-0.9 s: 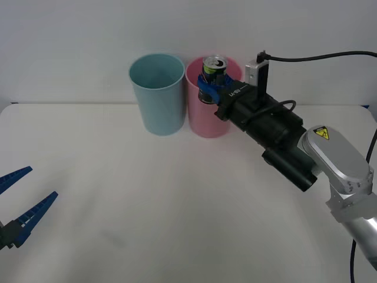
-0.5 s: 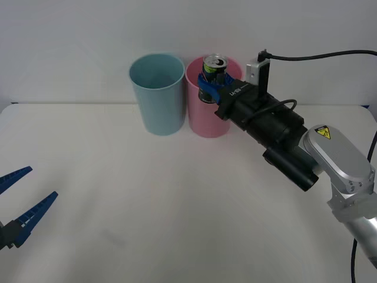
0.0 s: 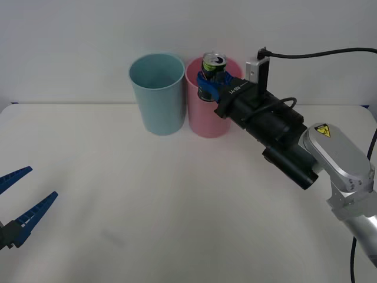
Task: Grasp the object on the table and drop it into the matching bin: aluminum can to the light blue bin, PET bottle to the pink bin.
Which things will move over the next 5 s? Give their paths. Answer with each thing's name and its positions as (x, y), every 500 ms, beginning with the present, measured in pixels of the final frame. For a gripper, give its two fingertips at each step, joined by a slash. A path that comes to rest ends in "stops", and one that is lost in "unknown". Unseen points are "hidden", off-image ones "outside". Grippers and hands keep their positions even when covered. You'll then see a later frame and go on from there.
black and green aluminum can: (211, 77) (188, 56) (162, 43) (150, 40) (148, 40) (149, 49) hidden hidden hidden hidden hidden
robot's right gripper: (201, 70)/(203, 69) (177, 51)/(179, 49) (149, 38)/(151, 36) (139, 32)/(142, 31) (140, 35)/(143, 34) (137, 35)/(149, 29) (128, 41)/(160, 24) (139, 50)/(170, 30) (175, 81)/(204, 57) (232, 114)/(256, 91) (280, 147)/(303, 122)

